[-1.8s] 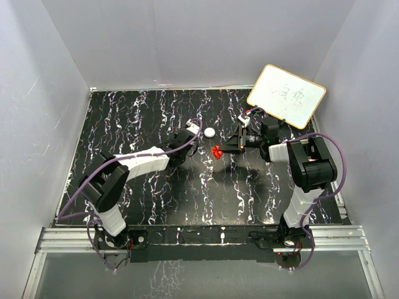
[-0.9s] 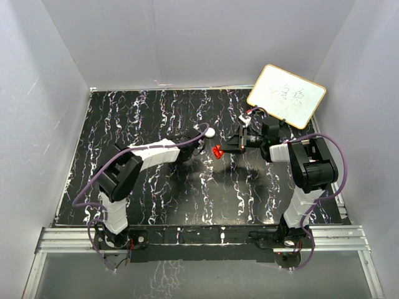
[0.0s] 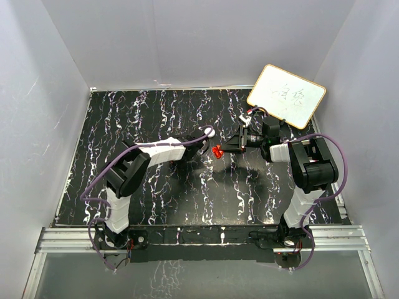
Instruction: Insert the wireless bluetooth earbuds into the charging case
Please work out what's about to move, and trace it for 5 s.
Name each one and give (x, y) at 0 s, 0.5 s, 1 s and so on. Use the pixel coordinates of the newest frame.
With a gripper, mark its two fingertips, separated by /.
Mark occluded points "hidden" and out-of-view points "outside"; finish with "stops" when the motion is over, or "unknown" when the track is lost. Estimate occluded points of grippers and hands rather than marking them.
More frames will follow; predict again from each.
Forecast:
robot's left gripper: (170, 156)/(172, 159) (170, 156)/(172, 159) (171, 156)/(174, 159) (173, 154)/(175, 157) (174, 145)/(185, 151) (167, 150)/(180, 153) (168, 152)/(180, 155) (167, 153)/(178, 155) (166, 154)/(177, 155) stops

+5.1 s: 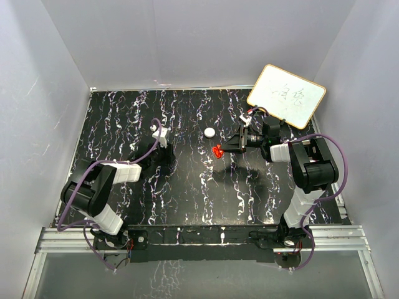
red charging case: (218, 151) (218, 151) (218, 151) (218, 151) (218, 151) (218, 151) (217, 151) (212, 153) (203, 153) (200, 151) hidden
robot's left gripper: (167, 155)/(174, 157) (167, 155)/(175, 158) (168, 155)/(174, 157) (169, 155)/(175, 157) (169, 156)/(174, 158) (171, 157)/(174, 158) (170, 152)/(173, 153) (183, 139)/(186, 141) (190, 135)/(193, 137) (193, 135)/(196, 137) (195, 137)/(198, 139)
robot's right gripper: (220, 148)/(220, 149) (220, 148)/(220, 149) (220, 148)/(220, 149) (220, 148)/(220, 149) (220, 148)/(220, 149) (220, 148)/(220, 149) (219, 147)/(220, 149) (214, 150)/(214, 151) (203, 150)/(203, 153) (202, 146)/(202, 149) (202, 146)/(202, 148)

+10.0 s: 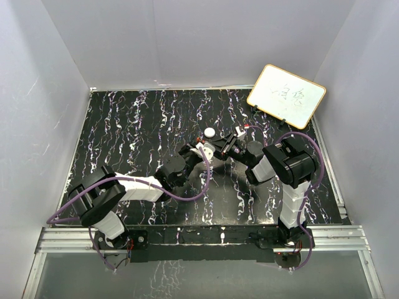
red charging case: hidden hidden (219, 135) (232, 133) (237, 133) (239, 132) stops
robot's left gripper: (197, 137)/(200, 139) (192, 139)/(195, 141) (184, 151)/(187, 153) (177, 157)/(180, 159) (172, 159)/(174, 161) (172, 161)/(174, 164) (172, 164)/(173, 166) (171, 164)/(172, 167) (171, 166)/(172, 169) stops
robot's right gripper: (204, 144)/(204, 146) (214, 141)/(214, 143) (221, 135)/(222, 136) (237, 130)/(238, 132) (240, 131)/(242, 133) (241, 130)/(243, 132) stops

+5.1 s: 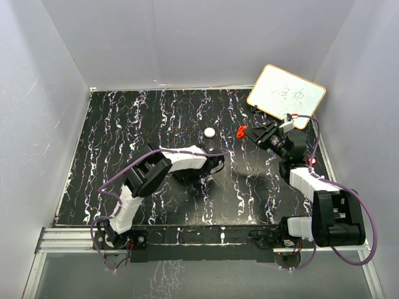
robot's left gripper: (170, 166)/(172, 170) (176, 157)/(181, 167) (159, 142)/(174, 149) (164, 159)/(176, 162) (164, 166)/(173, 169) (163, 167)/(172, 170) (164, 169)/(172, 171) (164, 167)/(171, 170) stops

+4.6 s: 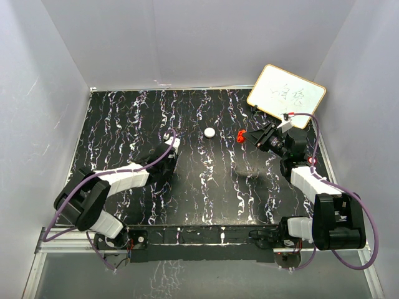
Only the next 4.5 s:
red charging case: (241, 136) (241, 136) (241, 136) (232, 139) (221, 144) (210, 149) (208, 145) stops
red earbud: hidden hidden hidden hidden hidden (196, 135) (201, 136) (204, 136) stops
robot's left gripper: (165, 168)/(170, 169) (166, 168)/(170, 169) (168, 167)/(169, 168) (172, 151)/(173, 151) (183, 138)/(185, 138) (195, 137)/(196, 138) (201, 138)/(202, 139) (203, 137)/(204, 138) stops
robot's right gripper: (243, 134)/(245, 135) (243, 134)/(245, 135) (243, 134)/(245, 135) (236, 137)/(237, 139) (216, 148)/(217, 149) (212, 146)/(212, 148) (211, 141)/(211, 143) stops

